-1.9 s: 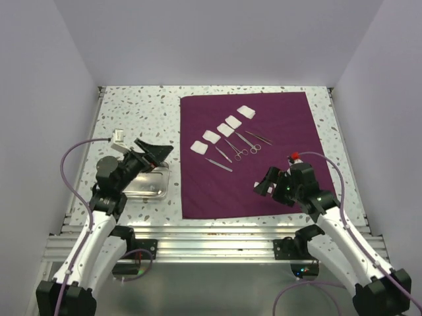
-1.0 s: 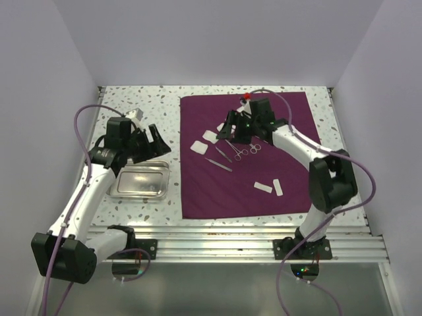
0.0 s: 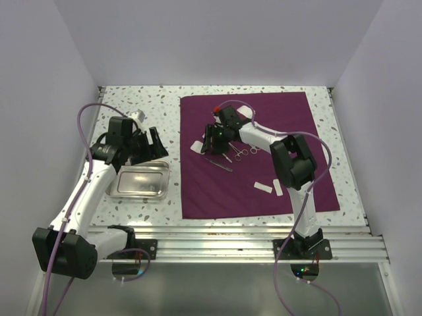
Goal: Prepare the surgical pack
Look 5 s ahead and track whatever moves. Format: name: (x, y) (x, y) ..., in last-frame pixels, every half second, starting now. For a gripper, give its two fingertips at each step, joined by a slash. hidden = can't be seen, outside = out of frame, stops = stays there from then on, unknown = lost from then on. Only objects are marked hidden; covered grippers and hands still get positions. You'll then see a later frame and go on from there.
white gauze pad: (199, 147) (199, 147) (198, 145) (203, 132) (208, 132) stops
robot's right gripper: (202, 152)/(212, 153) (201, 148)/(208, 149) (203, 146)/(203, 146) (206, 127)/(206, 127) (212, 129)/(212, 129) (210, 129)/(210, 129) (213, 133)/(213, 133) (215, 138)/(217, 139) (217, 138)/(221, 140) (216, 137)/(221, 140) (215, 136)/(218, 138)

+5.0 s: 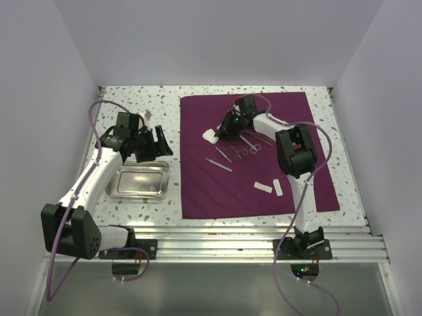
white gauze pad: (210, 135) (212, 128) (216, 123) (220, 127) (223, 129) (223, 129) (223, 129) (223, 129) (223, 129) (221, 131) (205, 124)
white gauze pad: (211, 137) (213, 129) (216, 124) (221, 127) (223, 129) (224, 130) (224, 130) (224, 130) (224, 130) (222, 131) (205, 125)
white gauze pad: (225, 130) (225, 130) (225, 130) (225, 130) (225, 130) (225, 130) (225, 130) (225, 130) (224, 130) (222, 131) (205, 125)
robot's left gripper: (156, 158)/(172, 153) (156, 158)/(172, 153) (156, 158)/(172, 153) (156, 158)/(172, 153) (157, 159)/(173, 154) (157, 159)/(173, 154) (158, 157)/(174, 152) (158, 157)/(174, 152) (158, 157)/(174, 152) (161, 154)/(179, 147) (178, 152)/(188, 139)
robot's right gripper: (215, 136)/(218, 138) (212, 126)/(212, 126) (221, 120)/(221, 120) (225, 127)/(225, 127) (228, 129)/(228, 129) (226, 129)/(231, 132) (228, 132)/(233, 136) (227, 129)/(232, 133) (226, 130)/(230, 133) (226, 130)/(226, 130) (208, 124)/(208, 124)

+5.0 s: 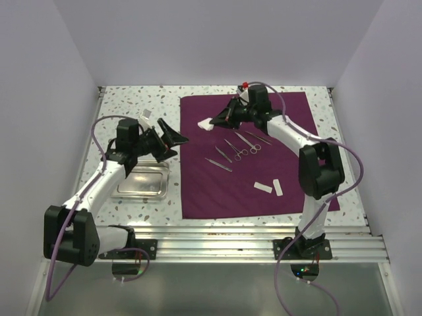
white gauze pad: (206, 124) (186, 135) (181, 139) (185, 142) (166, 157) (153, 180) (157, 184) (159, 179) (158, 176) stops
white gauze pad: (206, 124) (186, 136) (181, 140) (185, 143) (166, 157) (153, 180) (157, 184) (159, 179) (158, 176) stops
white gauze pad: (206, 124) (186, 136) (181, 140) (185, 143) (166, 157) (153, 180) (157, 184) (159, 179) (158, 176) stops
robot's left gripper: (177, 152)/(188, 140) (186, 149)/(188, 129) (188, 149)/(188, 132) (186, 142)/(186, 137) (168, 148)/(168, 148) (150, 175)/(150, 175) (156, 182)/(156, 182) (158, 176)/(158, 176) (155, 177)/(158, 164) (148, 189)/(154, 171) (146, 174)/(156, 163)
robot's right gripper: (210, 124)/(210, 124) (191, 133)/(191, 133) (187, 136)/(187, 136) (189, 142)/(189, 142) (184, 133)/(197, 141) (190, 145)/(205, 151) (196, 143)/(211, 149) (197, 143)/(212, 149) (198, 139)/(214, 146) (224, 125)/(238, 134) (237, 117)/(248, 123)

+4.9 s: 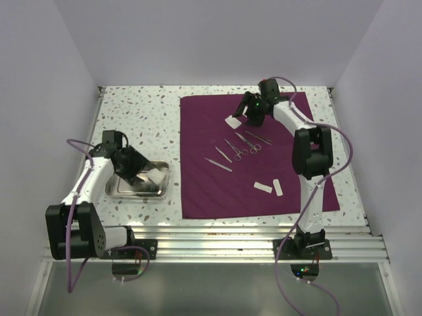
white gauze pad: (233, 122) (233, 122) (232, 122) (231, 114) (236, 106) (245, 109) stops
robot's left gripper: (144, 180)/(153, 168) (152, 166)/(163, 158) (154, 165)/(164, 158) (155, 165)/(165, 158) (156, 164)/(166, 158) (157, 165)/(168, 158) stops
robot's right gripper: (234, 117)/(246, 124) (235, 120)/(244, 125) (234, 120)/(240, 123) (233, 113)/(233, 113) (239, 104)/(239, 104) (248, 109)/(248, 109) (247, 110)/(249, 111) (252, 110)/(256, 113) (251, 110)/(258, 114) (247, 110)/(252, 114) (248, 113)/(249, 113)

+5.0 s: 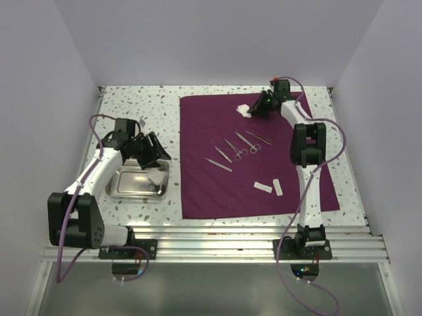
white gauze pad: (245, 111) (240, 110) (200, 123) (196, 133) (191, 145) (152, 171) (141, 184) (142, 187) (141, 191) stops
white gauze pad: (245, 111) (240, 111) (200, 124) (196, 134) (191, 145) (152, 171) (141, 184) (142, 187) (141, 191) stops
robot's left gripper: (160, 165)/(170, 158) (173, 149)/(184, 137) (196, 144)/(197, 123) (199, 142)/(198, 129) (188, 137)/(188, 137) (150, 167)/(150, 167) (139, 179)/(139, 179) (141, 190)/(145, 185) (130, 195)/(144, 182) (135, 173)/(149, 164) (156, 168)/(170, 162)
robot's right gripper: (248, 113)/(249, 113) (243, 108)/(243, 108) (205, 121)/(205, 121) (201, 130)/(201, 130) (197, 134)/(207, 142) (202, 144)/(216, 150) (208, 147)/(222, 153) (210, 147)/(224, 153) (228, 165)/(246, 167) (264, 185)/(281, 187) (269, 187)/(280, 186)

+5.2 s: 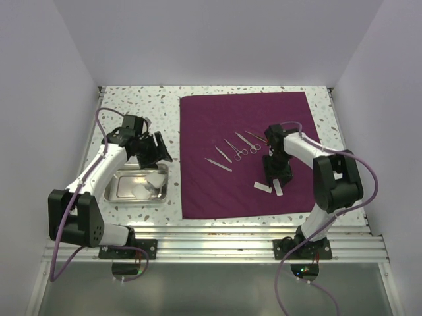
white strip packet: (278, 187) (278, 187) (278, 187) (278, 187) (273, 180) (262, 162) (248, 157) (245, 153) hidden hidden (132, 182)
robot's left gripper: (158, 166)/(171, 160) (160, 165)/(174, 159) (162, 163)/(175, 157) (167, 161)/(180, 156) (182, 164)/(196, 161) (218, 161)/(231, 159) (240, 158)/(249, 156) (244, 159)/(244, 159) (181, 161)/(181, 161) (144, 176)/(144, 176) (135, 180)/(138, 174)
robot's right gripper: (270, 186)/(281, 186) (273, 184)/(283, 184) (273, 184)/(281, 184) (273, 184)/(279, 185) (273, 182)/(279, 182) (262, 159)/(266, 160) (245, 150)/(249, 152) (240, 148)/(249, 154) (240, 144)/(252, 149) (241, 153)/(253, 157) (244, 163)/(258, 166)

